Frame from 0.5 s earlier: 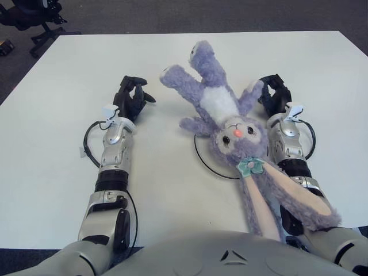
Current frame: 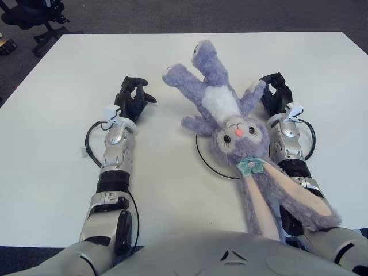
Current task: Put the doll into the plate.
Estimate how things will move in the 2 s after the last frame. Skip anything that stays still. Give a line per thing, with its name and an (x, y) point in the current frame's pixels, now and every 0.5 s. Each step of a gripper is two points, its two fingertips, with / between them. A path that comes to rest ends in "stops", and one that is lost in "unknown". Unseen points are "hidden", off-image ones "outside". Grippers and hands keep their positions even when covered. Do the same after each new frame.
right gripper: (254, 98)/(260, 80) (255, 99)/(262, 82) (255, 100)/(262, 83) (255, 101)/(263, 83) (256, 103)/(266, 86)

